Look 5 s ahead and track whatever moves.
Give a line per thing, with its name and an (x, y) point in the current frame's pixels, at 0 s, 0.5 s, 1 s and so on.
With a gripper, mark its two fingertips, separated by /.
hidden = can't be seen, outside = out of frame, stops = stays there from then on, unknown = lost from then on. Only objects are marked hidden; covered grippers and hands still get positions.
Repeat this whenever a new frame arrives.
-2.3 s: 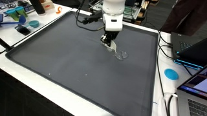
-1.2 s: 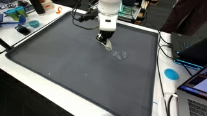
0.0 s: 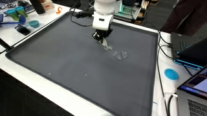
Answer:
white scraper card: (103, 43) (103, 43) (102, 43) (102, 43) (104, 41) (108, 38) (113, 36) (115, 35) (124, 32) (131, 33) (136, 39)
gripper: (101, 43)/(102, 42) (101, 43)/(101, 42) (100, 43)/(100, 43) (100, 43)/(101, 43) (103, 42)/(103, 42) (106, 39)/(107, 39) (113, 36)/(114, 36) (113, 36)/(114, 36) (122, 33)/(123, 33) (132, 33)/(132, 33) (135, 39)/(135, 39)

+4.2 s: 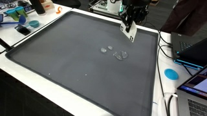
white scraper card: (129, 30) (133, 35) (137, 41) (140, 45) (140, 47) (140, 50) (138, 51) (134, 52) (130, 52) (122, 51) (115, 49)
gripper: (127, 32)/(127, 31) (134, 36)/(134, 36) (136, 41)/(136, 41) (138, 46)/(138, 46) (137, 47)/(138, 48) (136, 50)/(137, 50) (137, 51)/(137, 52) (134, 52)/(134, 52) (128, 51)/(129, 51) (122, 51)/(123, 51) (115, 49)/(116, 49)

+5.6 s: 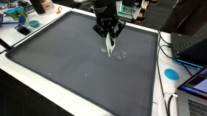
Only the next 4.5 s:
white scraper card: (110, 44) (111, 36) (112, 30) (115, 27) (118, 26) (121, 25) (123, 24) (126, 22) (129, 22) (133, 20)
gripper: (111, 45)/(112, 45) (112, 37)/(112, 37) (113, 32)/(114, 32) (115, 30)/(116, 30) (118, 29)/(119, 29) (121, 29)/(122, 28) (123, 27)/(123, 27) (125, 25)/(126, 25) (127, 25)/(128, 25) (130, 23)/(131, 23)

